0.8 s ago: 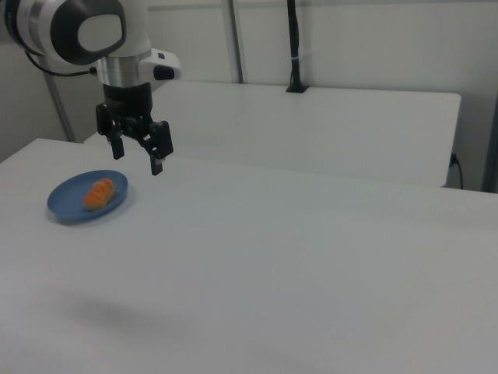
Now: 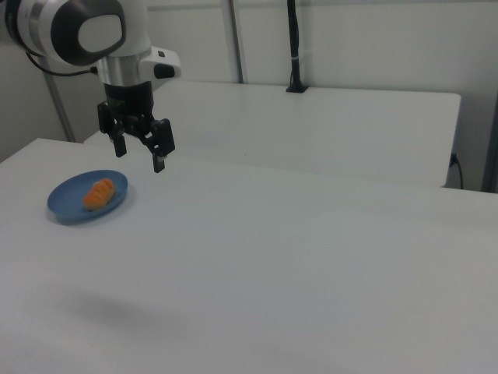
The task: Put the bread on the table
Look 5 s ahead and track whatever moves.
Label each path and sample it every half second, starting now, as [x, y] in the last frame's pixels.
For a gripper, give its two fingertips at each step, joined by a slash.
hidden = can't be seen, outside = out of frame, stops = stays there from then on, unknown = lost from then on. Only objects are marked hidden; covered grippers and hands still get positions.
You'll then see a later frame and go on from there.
golden bread loaf: [99, 195] [99, 195] [99, 195] [99, 195] [99, 195] [99, 195] [100, 195] [100, 195] [106, 179] [113, 158] [120, 137]
gripper: [161, 169]/[126, 156] [162, 173]/[127, 159] [155, 158]/[120, 145] [137, 143]/[108, 132] [121, 160]/[95, 150] [114, 183]/[89, 176] [112, 189]/[87, 183] [112, 197]/[96, 194] [106, 195]/[100, 194] [101, 164]/[97, 163] [123, 139]/[119, 138]

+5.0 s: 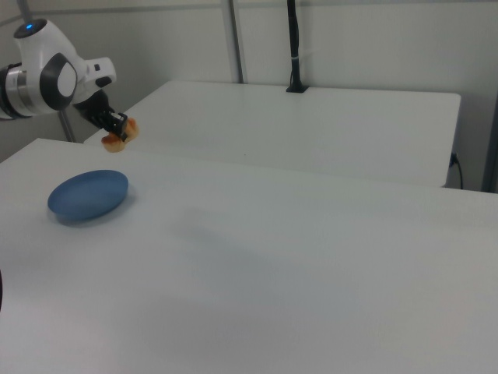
golden bread loaf: [121, 135] [176, 149] [231, 164] [287, 204] [329, 237] [333, 244] [337, 249] stops
gripper: [125, 138]/[121, 137] [167, 143]/[163, 142] [235, 165]/[231, 164] [301, 195]/[296, 194] [340, 243]/[335, 242] [346, 252]/[342, 251] [359, 256]/[330, 249] [361, 255]/[326, 246] [363, 227]/[327, 216] [295, 187]/[262, 173] [194, 166]/[164, 154]

